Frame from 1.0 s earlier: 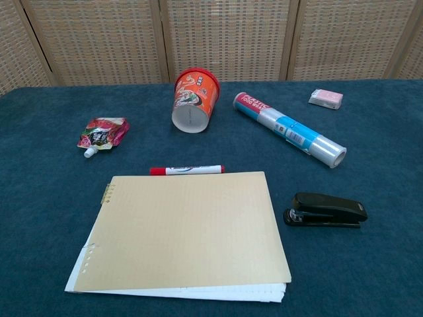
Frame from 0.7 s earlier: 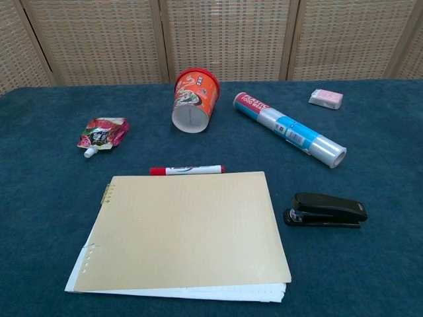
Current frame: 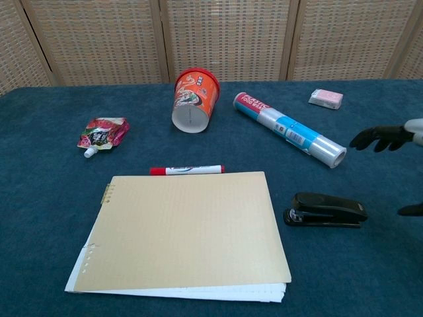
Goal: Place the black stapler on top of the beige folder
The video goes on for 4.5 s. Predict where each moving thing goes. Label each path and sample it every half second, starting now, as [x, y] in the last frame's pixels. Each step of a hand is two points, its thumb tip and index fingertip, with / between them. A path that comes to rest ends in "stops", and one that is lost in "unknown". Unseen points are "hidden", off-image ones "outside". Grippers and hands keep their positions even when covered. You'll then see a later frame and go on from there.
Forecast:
black stapler: [325, 210] [325, 210] [327, 211] [312, 195] [258, 180] [187, 210] [183, 224] stops
five-fingered robot hand: [399, 212]/[350, 145] [336, 232]/[313, 197] [327, 228]/[312, 199] [313, 211]/[298, 182] [261, 196]/[244, 168] [193, 223]/[172, 197] [217, 230]/[153, 172] [336, 133]/[278, 59] outside outside

